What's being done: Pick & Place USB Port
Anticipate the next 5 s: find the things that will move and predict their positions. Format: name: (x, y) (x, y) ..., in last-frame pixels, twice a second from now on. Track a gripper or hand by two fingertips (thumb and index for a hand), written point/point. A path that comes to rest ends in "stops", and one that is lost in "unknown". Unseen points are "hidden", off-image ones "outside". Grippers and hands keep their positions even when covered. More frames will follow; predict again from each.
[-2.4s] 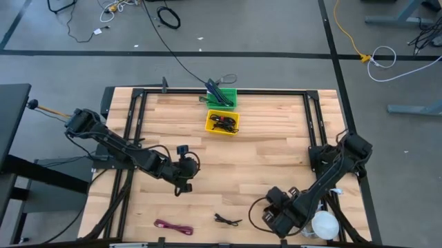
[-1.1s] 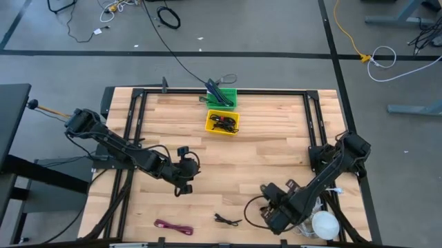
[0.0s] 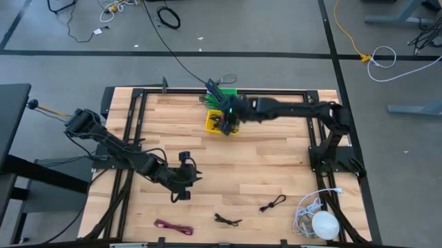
maroon coiled cable: (173, 227) (173, 227) (173, 227) (173, 227) (173, 227) (173, 227) (174, 227) (174, 227) (178, 218) (186, 197) (177, 149)
robot's left gripper: (202, 174)/(202, 178) (206, 166)/(206, 171) (208, 162)/(209, 166) (208, 163)/(208, 167) (208, 163)/(208, 167) (194, 187)/(193, 191) (170, 222)/(169, 226) (170, 226)/(170, 230) (172, 224)/(172, 228) (185, 199)/(185, 200) (178, 149)/(179, 149)
robot's right gripper: (224, 114)/(225, 114) (223, 89)/(224, 89) (222, 90)/(223, 90) (222, 94)/(222, 94) (221, 95)/(224, 91) (211, 116)/(212, 110) (211, 125)/(213, 117) (211, 123)/(213, 116) (211, 123)/(213, 116) (211, 132)/(212, 124) (215, 140)/(215, 134)

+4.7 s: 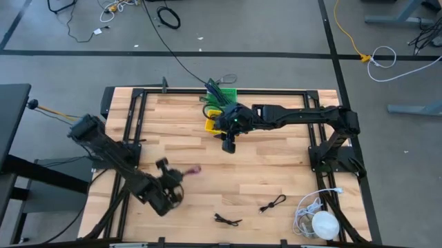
maroon coiled cable: (186, 174) (176, 144) (178, 135) (187, 134) (200, 130) (202, 129) hidden hidden hidden hidden hidden
robot's left gripper: (183, 176)/(183, 176) (176, 140)/(176, 141) (176, 133)/(177, 134) (188, 136)/(189, 136) (201, 132)/(201, 133) (195, 128)/(197, 130) (194, 150)/(195, 153) (200, 153)/(201, 155) (204, 155)/(205, 157) stops
robot's right gripper: (214, 136)/(215, 130) (208, 138)/(209, 133) (197, 134)/(197, 128) (196, 138)/(195, 131) (196, 132)/(196, 131) (200, 124)/(200, 124) (214, 101)/(215, 101) (227, 89)/(227, 89) (229, 92)/(229, 91) (228, 94)/(228, 94) (226, 88)/(226, 88)

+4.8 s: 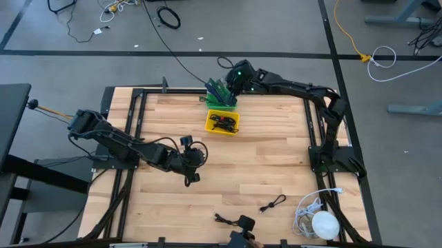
human hand: (250, 245)/(249, 239) (248, 246)/(249, 242) (247, 245)/(247, 240) (247, 242)/(250, 234) (246, 239)/(251, 230) (244, 239)/(249, 230) (243, 241)/(248, 232) (242, 243)/(247, 234) (241, 240)/(247, 230) (240, 238)/(246, 230) (239, 242)/(245, 235)
robot's right gripper: (227, 88)/(227, 88) (226, 95)/(226, 95) (225, 99)/(225, 98) (224, 98)/(226, 95) (224, 97)/(227, 91) (224, 97)/(227, 91) (223, 93)/(227, 86) (222, 97)/(226, 90) (220, 101)/(223, 94) (216, 95)/(221, 86) (219, 96)/(224, 88)

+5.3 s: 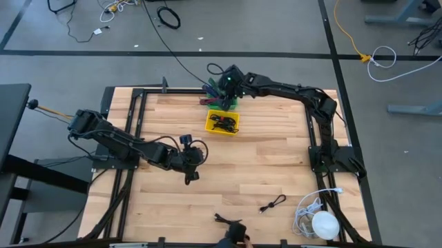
black looped USB cable: (273, 203) (273, 203) (273, 203) (273, 203) (273, 203) hidden hidden hidden (258, 205) (237, 203) (221, 201)
robot's left gripper: (203, 153)/(203, 155) (196, 151)/(197, 153) (192, 162)/(192, 165) (191, 171)/(191, 174) (195, 184)/(195, 187) (194, 187)/(194, 190) (194, 187)/(194, 190) (194, 187)/(194, 190) (195, 186)/(195, 189) (204, 183)/(204, 186) (212, 192)/(212, 195)
robot's right gripper: (219, 98)/(223, 91) (219, 150)/(219, 141) (223, 191)/(222, 180) (237, 221)/(238, 209) (253, 218)/(257, 207) (264, 215)/(268, 204) (268, 211)/(272, 201) (270, 209)/(271, 206) (259, 206)/(260, 205) (237, 204)/(237, 204) (218, 205)/(218, 204)

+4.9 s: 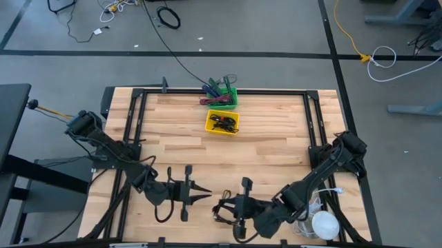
black looped USB cable: (222, 202) (217, 200) (210, 198) (207, 197) (208, 175) (210, 143) (213, 123) (225, 124) stops
robot's left gripper: (211, 192)/(211, 195) (213, 191)/(212, 199) (216, 190)/(214, 200) (215, 192)/(215, 193) (214, 178)/(214, 178) (210, 143)/(210, 143) (207, 125)/(208, 125) (216, 119)/(216, 119) (217, 118)/(217, 118) (217, 119)/(218, 121) (214, 118)/(216, 123)
robot's right gripper: (220, 204)/(220, 203) (215, 201)/(215, 200) (208, 199)/(208, 198) (205, 198)/(206, 195) (215, 190)/(217, 180) (230, 215)/(231, 205) (232, 226)/(232, 217) (230, 219)/(230, 210) (235, 205)/(236, 197) stops

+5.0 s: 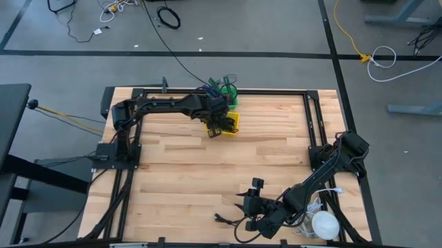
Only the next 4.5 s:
black bundled cable: (228, 220) (228, 220) (228, 220) (228, 220) (228, 220) (227, 217) (226, 212) stops
robot's left gripper: (214, 118)/(216, 123) (204, 161)/(204, 167) (206, 206)/(206, 213) (214, 215)/(213, 221) (219, 217)/(218, 223) (220, 218)/(220, 219) (226, 208)/(225, 209) (220, 211)/(220, 212) (222, 214)/(222, 215) (222, 213)/(222, 216)
robot's right gripper: (235, 203)/(236, 195) (235, 205)/(237, 197) (233, 212)/(235, 204) (232, 216)/(234, 207) (232, 216)/(234, 207) (234, 218)/(235, 209) (231, 224)/(231, 216) (227, 217)/(228, 209) (227, 217)/(227, 208) (228, 213)/(228, 212)

